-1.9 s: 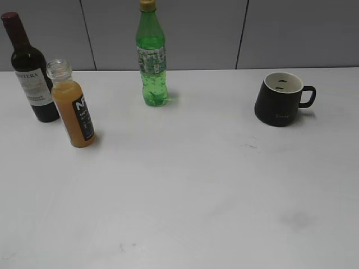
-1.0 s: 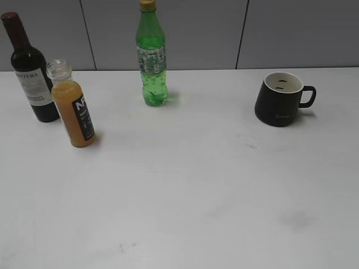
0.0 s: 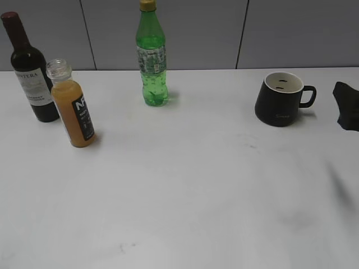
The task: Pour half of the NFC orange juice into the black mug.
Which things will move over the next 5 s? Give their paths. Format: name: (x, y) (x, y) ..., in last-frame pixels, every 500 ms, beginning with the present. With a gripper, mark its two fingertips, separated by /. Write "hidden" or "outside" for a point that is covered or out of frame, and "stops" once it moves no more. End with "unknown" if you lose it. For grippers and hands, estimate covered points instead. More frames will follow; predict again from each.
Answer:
black mug: (281, 99) (281, 99) (281, 99) (281, 99) (281, 99) (280, 98) (280, 98) (280, 98) (282, 101) (272, 102) (215, 110)
robot's right gripper: (355, 87)/outside (330, 121)/outside (332, 127)/outside (329, 111)/outside (323, 97)/(354, 96) (314, 90)/(343, 90) (310, 90)/(337, 89) (313, 88)/(317, 88) (314, 88)/(316, 88) (313, 87)/(315, 86) (244, 89)/(246, 88)

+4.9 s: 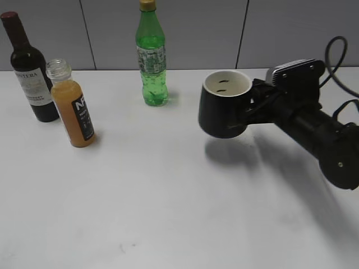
black mug: (227, 104) (159, 143) (158, 153) (157, 163) (156, 166) (155, 165) (154, 165) stops
robot's right gripper: (259, 84)/(261, 84) (193, 111)/(194, 111) (190, 130)/(192, 130) (187, 135)/(189, 134) (186, 135)/(190, 134) (182, 136)/(193, 131) (182, 145)/(205, 136) (184, 152)/(212, 141) (206, 168)/(235, 155) (216, 173)/(246, 160) (214, 148)/(246, 133)

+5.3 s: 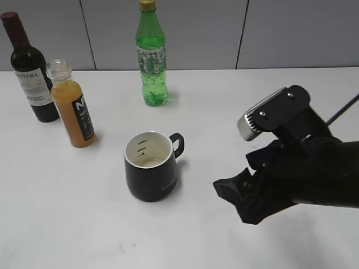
robot's right gripper: (220, 177)/(251, 159) (343, 187)/outside outside outside stops

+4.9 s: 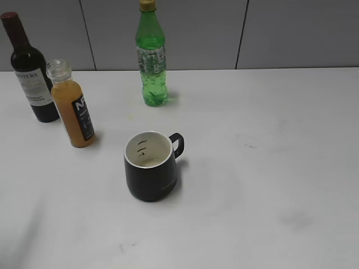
NFC orange juice bottle: (72, 105) (72, 105) (72, 105) (72, 105) (72, 105) (72, 105) (72, 105) (73, 104) (74, 103) (75, 103) (77, 87)
robot's left gripper: outside outside/(22, 102) (27, 119)/(59, 128) (47, 121)/(76, 130) (56, 115)/(84, 123) (67, 110)/(93, 118) (72, 100)/(98, 108) (76, 101)/(100, 108) (79, 101)/(99, 108) (80, 101)/(99, 108) (86, 89)/(105, 98)

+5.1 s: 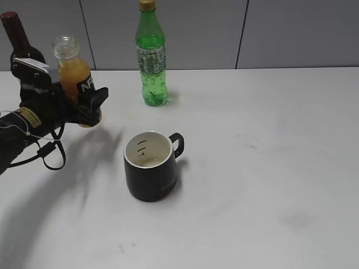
NFC orange juice bottle: (78, 83) (95, 83) (102, 88) (107, 92) (109, 91) (110, 96) stops
robot's left gripper: (86, 81)/(105, 91) (105, 77)/(122, 91) (112, 84)/(127, 102) (116, 81)/(128, 104) (118, 73)/(128, 97) (116, 77)/(125, 101) (114, 74)/(123, 98) (113, 72)/(121, 96) stops

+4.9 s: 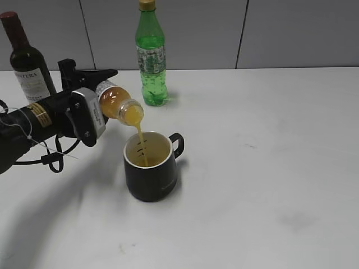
NFC orange juice bottle: (111, 98) (110, 98) (109, 98) (109, 98) (109, 98) (110, 98) (110, 98) (110, 98) (110, 98) (109, 97) (103, 88)

